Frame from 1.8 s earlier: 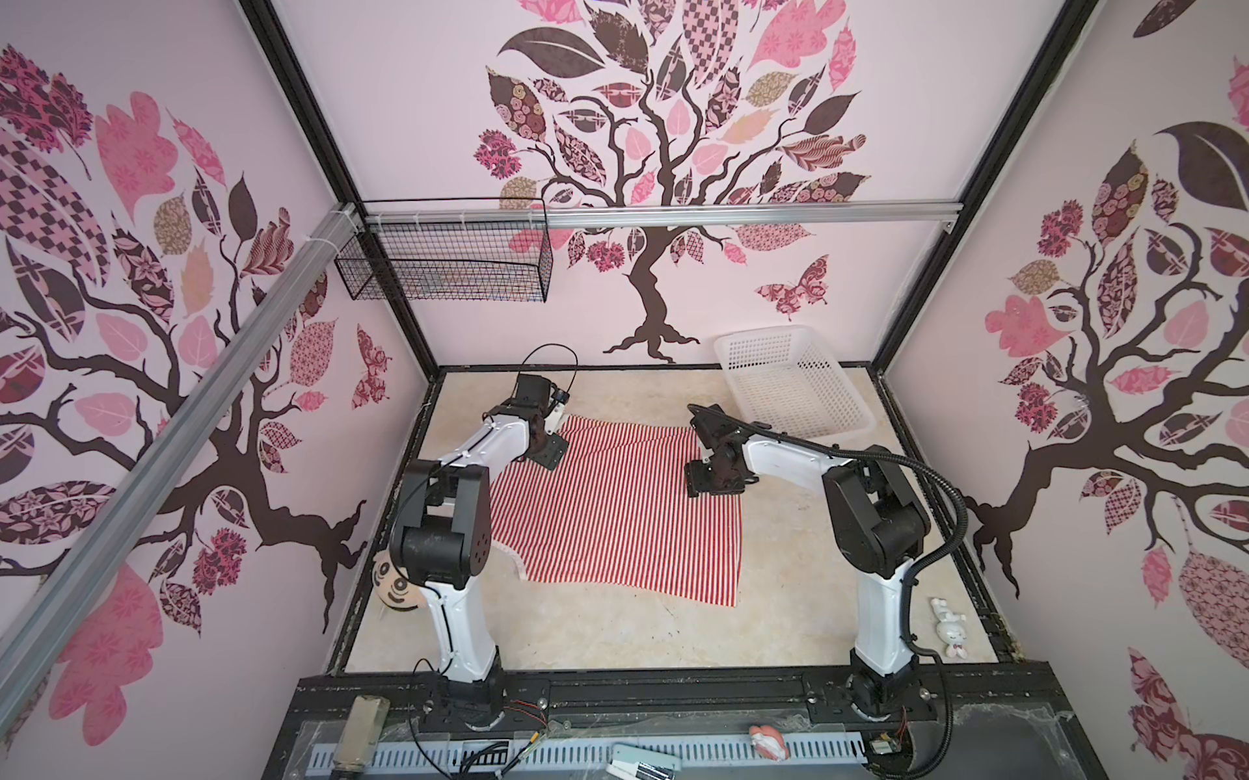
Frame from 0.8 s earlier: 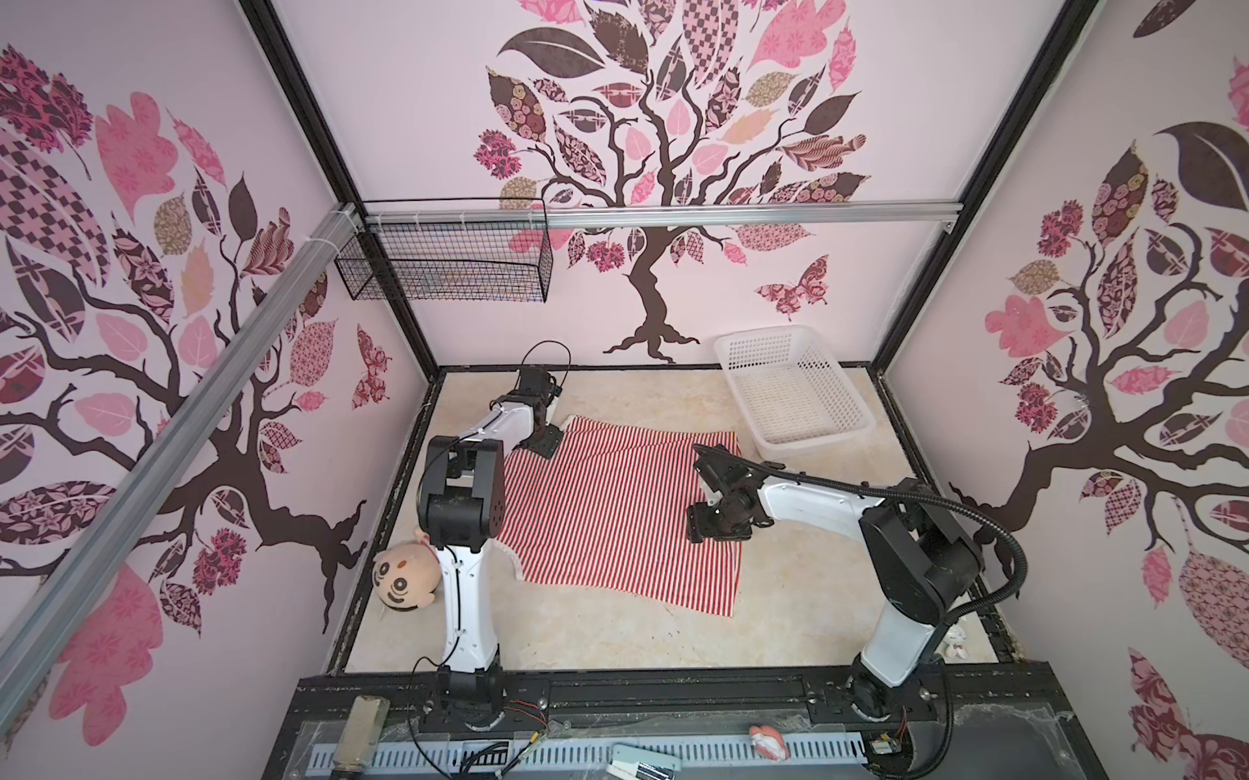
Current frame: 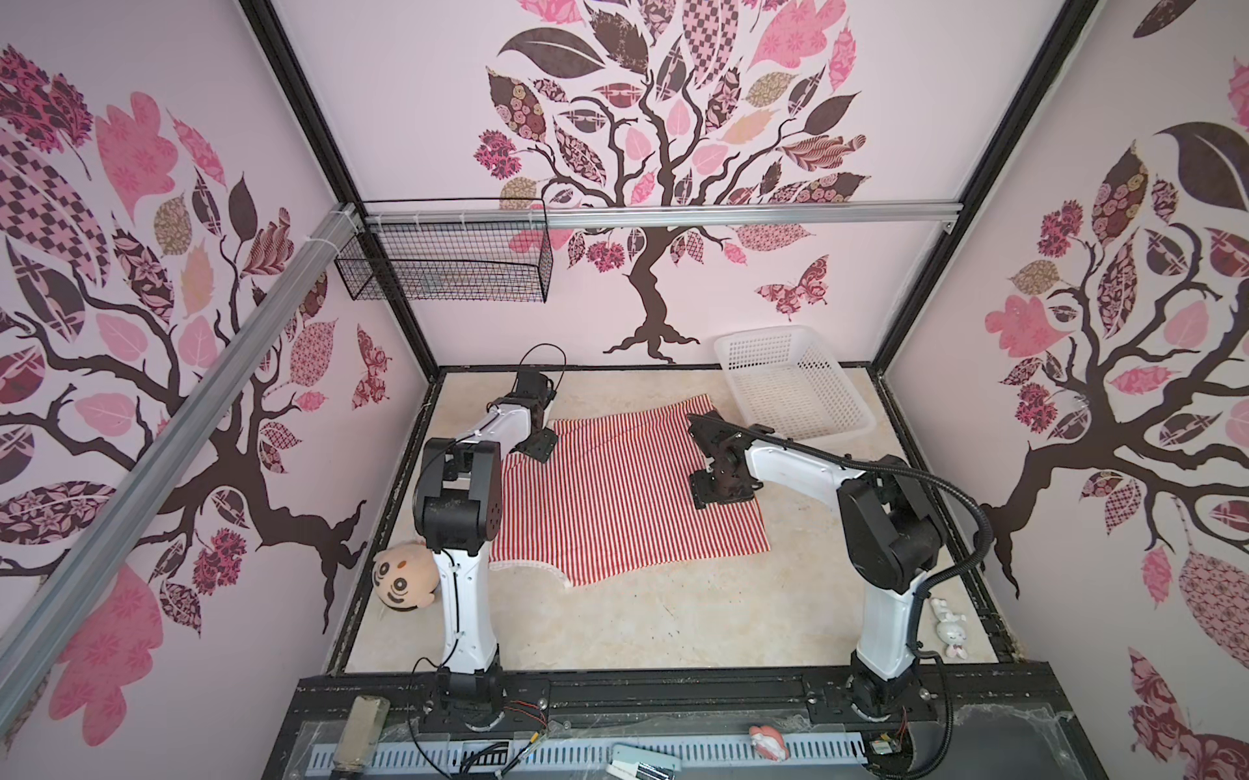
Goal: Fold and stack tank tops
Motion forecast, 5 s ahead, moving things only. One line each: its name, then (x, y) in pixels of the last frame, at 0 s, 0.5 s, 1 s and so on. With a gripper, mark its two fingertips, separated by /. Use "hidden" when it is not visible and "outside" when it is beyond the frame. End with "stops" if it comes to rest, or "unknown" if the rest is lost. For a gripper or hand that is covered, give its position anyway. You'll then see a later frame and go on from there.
robot's left gripper: (506, 435)/(538, 450) (500, 426)/(538, 441) (555, 511)/(578, 541) (559, 535)/(576, 570) (559, 552)/(574, 591) (563, 561)/(573, 585) (567, 575)/(571, 586) (573, 593)/(576, 603) (567, 563)/(571, 571) (573, 538)/(577, 546) (569, 514)/(574, 522)
robot's right gripper: (698, 501)/(729, 496) (720, 504)/(761, 502) (749, 544)/(784, 552) (748, 544)/(777, 551) (745, 544)/(770, 550) (747, 544)/(765, 548) (757, 543)/(758, 544) (764, 559)/(766, 560) (755, 527)/(758, 528) (746, 508)/(750, 509) (742, 500)/(747, 502)

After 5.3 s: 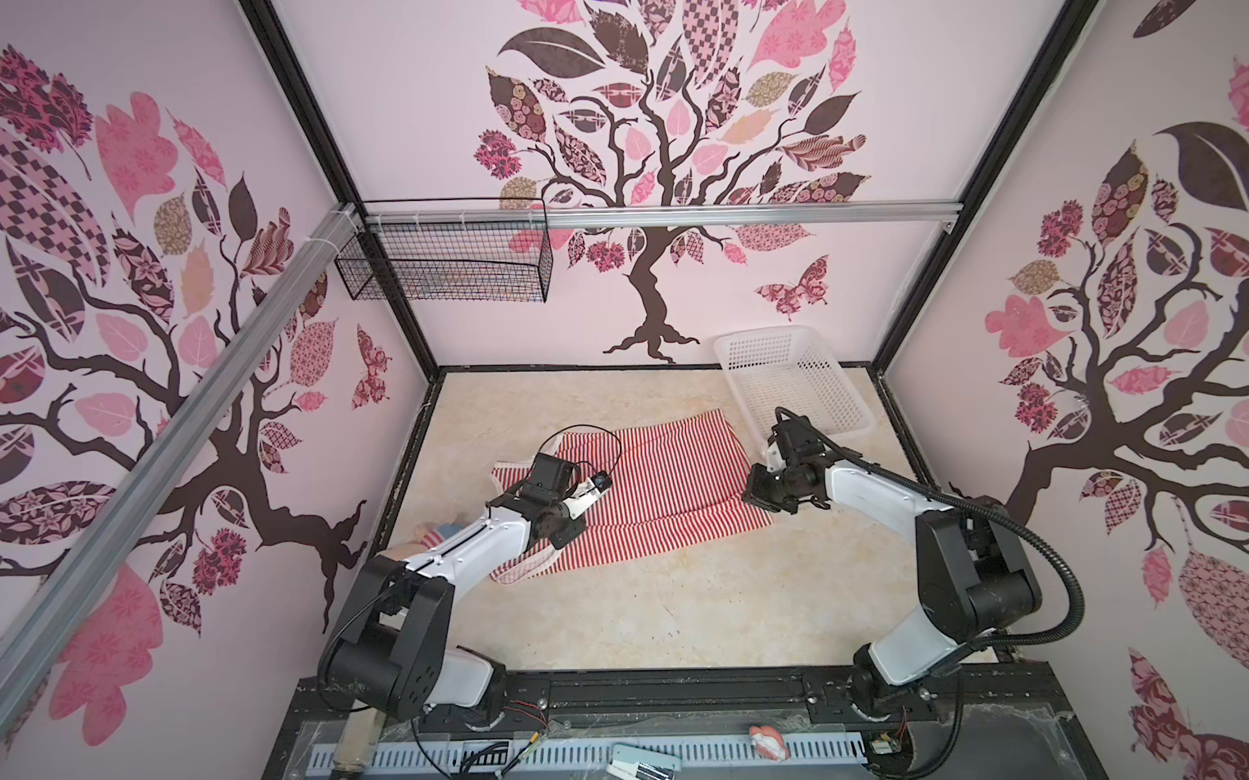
robot's left gripper: (569, 511)/(574, 519) (557, 499)/(574, 519) (557, 513)/(571, 528) (562, 523)/(572, 533) (568, 527)/(569, 529) (567, 517)/(568, 518) (562, 510)/(563, 511) (562, 508)/(563, 509) (543, 490)/(561, 504) (529, 513)/(543, 528) (518, 552)/(528, 565)
robot's right gripper: (742, 498)/(748, 500) (741, 490)/(746, 493) (739, 489)/(745, 491) (739, 488)/(744, 490) (738, 487)/(743, 489) (738, 485)/(744, 487) (740, 478)/(744, 480) (735, 476)/(748, 482) (731, 462)/(754, 473) (715, 479)/(738, 482) (718, 489)/(741, 493)

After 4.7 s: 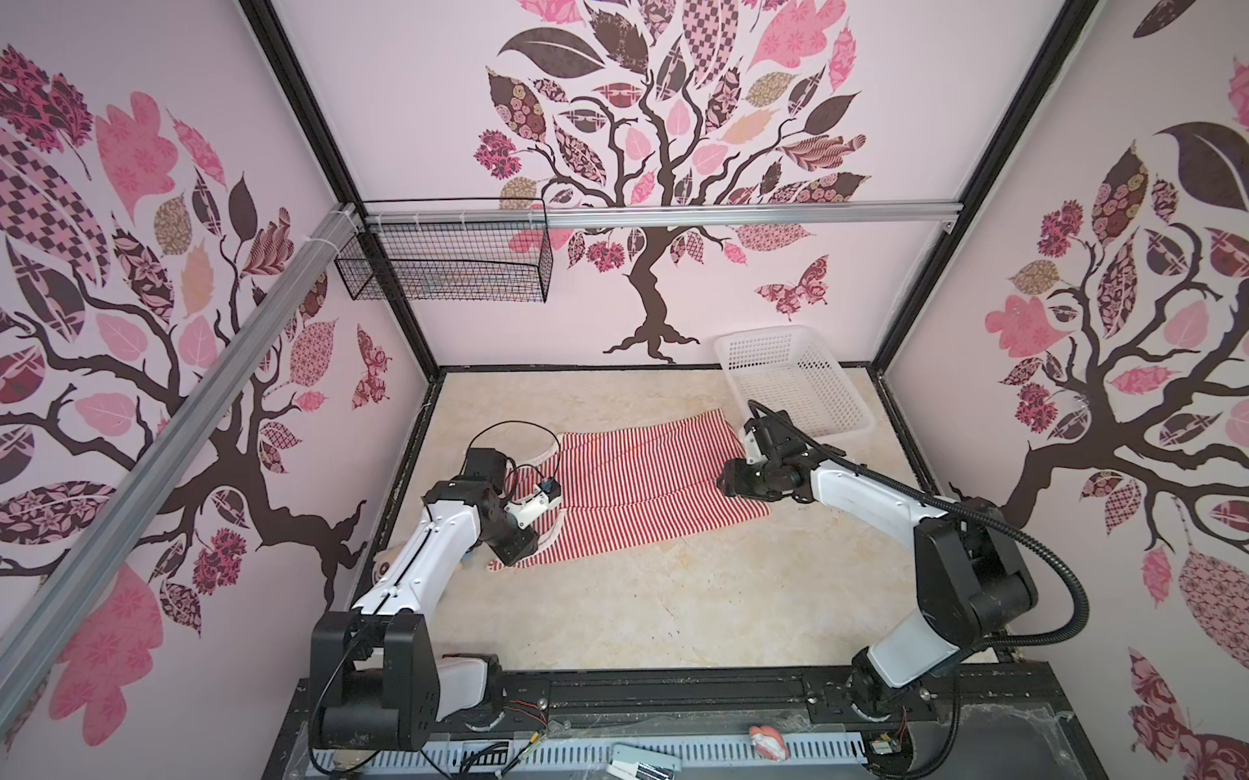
red and white striped tank top: (626, 489) (626, 489) (626, 489) (626, 489) (630, 493) (636, 513) stops
white plastic basket: (792, 388) (792, 388) (792, 388) (792, 388) (792, 388) (792, 388) (792, 388) (802, 386) (820, 380) stops
robot's left gripper: (522, 538)/(534, 551) (516, 561)/(524, 573) (504, 553)/(514, 564) (504, 555)/(514, 566) (503, 555)/(513, 567) (497, 562)/(506, 576) (494, 500)/(510, 515) (516, 471)/(534, 481) (528, 441)/(547, 445) (558, 440)/(574, 444) (563, 439)/(579, 442)
robot's right gripper: (717, 484)/(740, 488) (718, 489)/(741, 493) (718, 492)/(741, 496) (720, 497)/(745, 501) (726, 515)/(753, 521) (735, 550)/(767, 559) (703, 452)/(742, 460) (698, 408)/(737, 414) (724, 427)/(764, 431) (721, 440)/(758, 445) (725, 441)/(752, 447)

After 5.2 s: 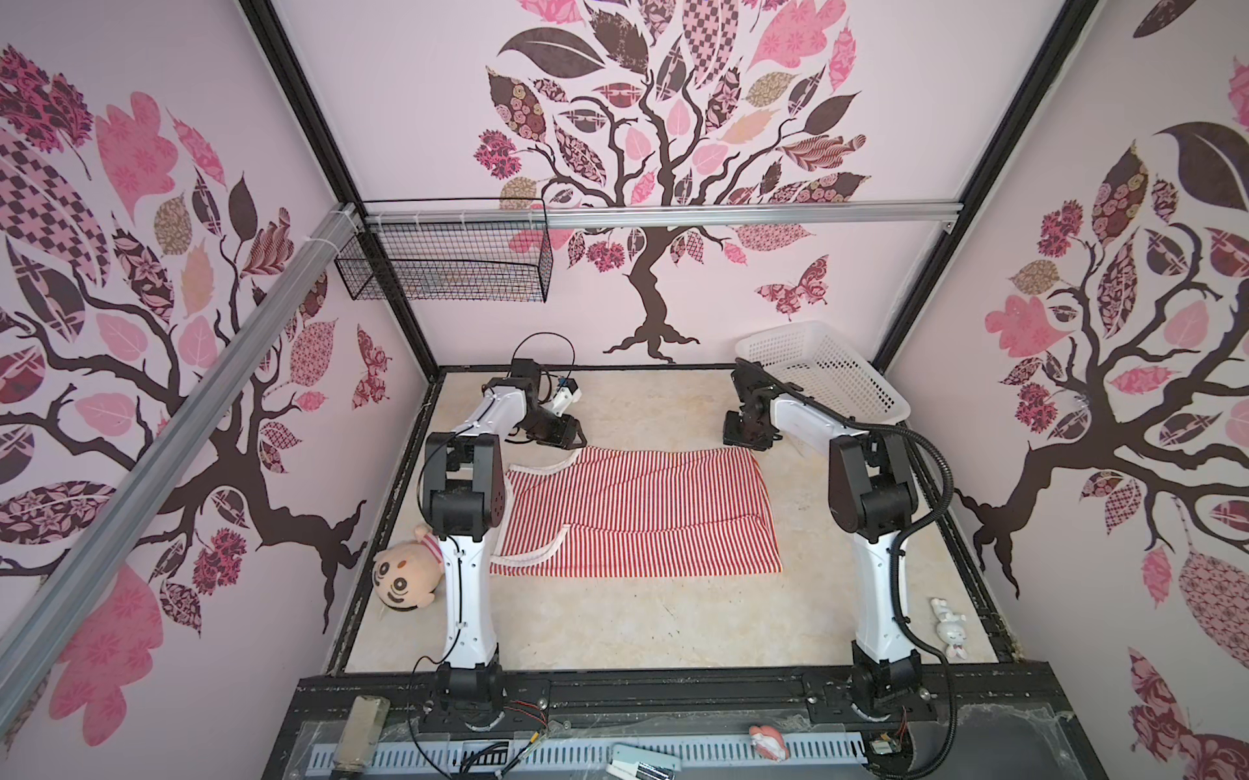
robot's left gripper: (566, 440)/(582, 443) (567, 444)/(584, 447) (577, 447)/(580, 448) (574, 442)/(575, 442) (569, 458)/(571, 459) (567, 474)/(568, 475) (565, 503)/(566, 503) (563, 512)/(566, 513) (563, 516)/(567, 517) (565, 509)/(568, 510) (566, 501)/(570, 501)
robot's right gripper: (728, 439)/(747, 443) (734, 440)/(738, 441) (736, 437)/(737, 437) (747, 437)/(748, 437) (754, 449)/(755, 450) (759, 468)/(761, 469) (762, 488)/(765, 488) (751, 491)/(767, 495) (743, 498)/(747, 500) (734, 436)/(738, 438) (733, 456)/(755, 463)

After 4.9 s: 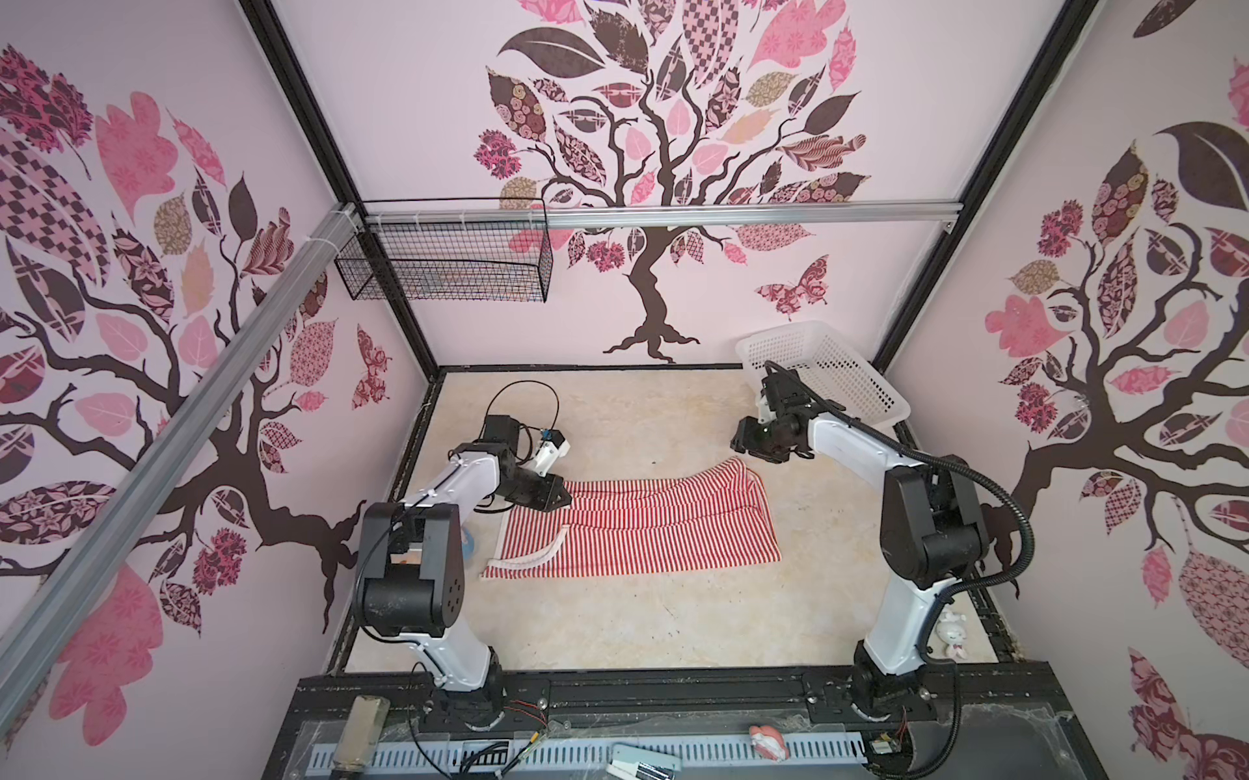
robot's right gripper: (731, 445)/(752, 451) (738, 473)/(749, 476) (741, 472)/(744, 473) (736, 447)/(749, 451) (735, 465)/(744, 468) (732, 444)/(737, 446) (728, 454)/(744, 458) (731, 463)/(740, 466) (728, 463)/(736, 465) (719, 441)/(738, 446) (716, 442)/(727, 445)

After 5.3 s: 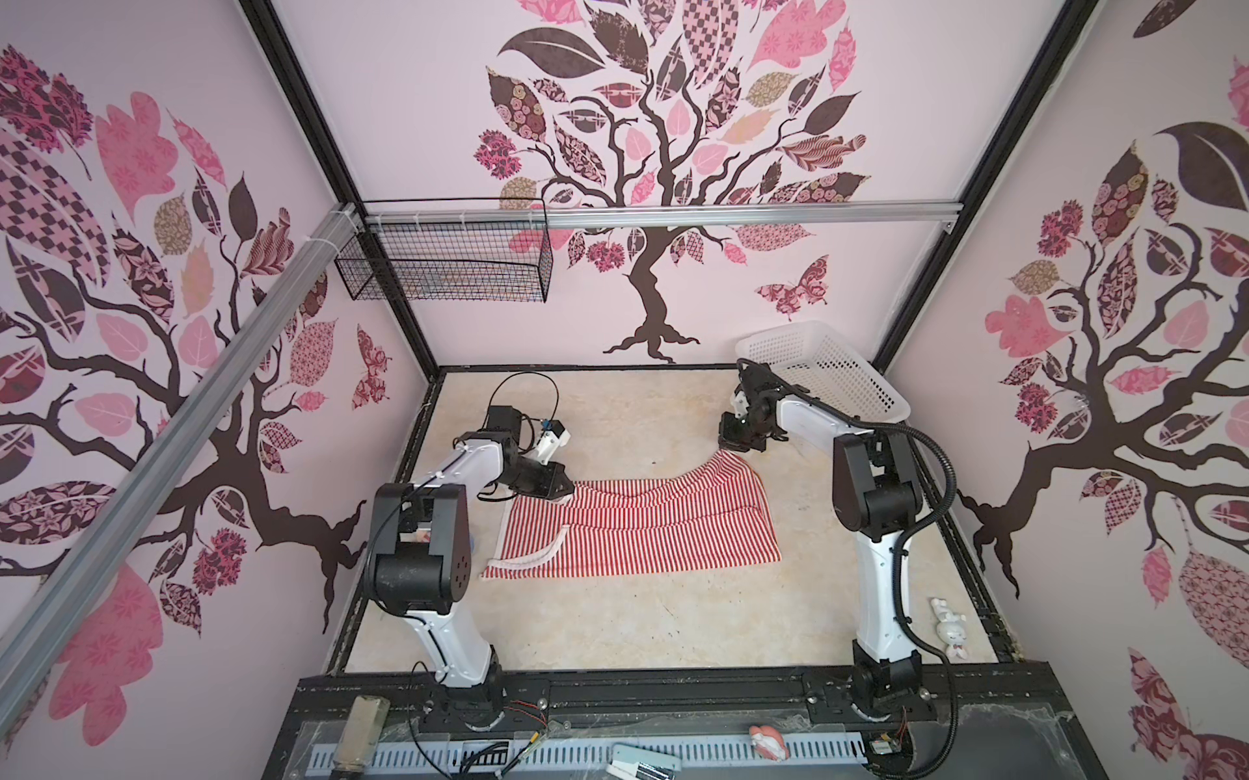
robot's left gripper: (569, 489)/(573, 490) (569, 489)/(572, 489) (566, 484)/(569, 485) (566, 494)/(569, 495) (563, 505)/(564, 505) (562, 510)/(564, 511) (560, 517)/(563, 518) (545, 504)/(558, 509) (575, 514)/(586, 517) (574, 525)/(585, 529) (541, 484)/(556, 488)
robot's right gripper: (721, 445)/(722, 446) (733, 438)/(733, 438) (744, 474)/(745, 474) (750, 485)/(751, 485) (763, 493)/(763, 493) (763, 502)/(763, 502) (761, 508)/(762, 509) (758, 491)/(772, 497) (734, 465)/(739, 468) (741, 494)/(747, 498) (728, 465)/(747, 474)

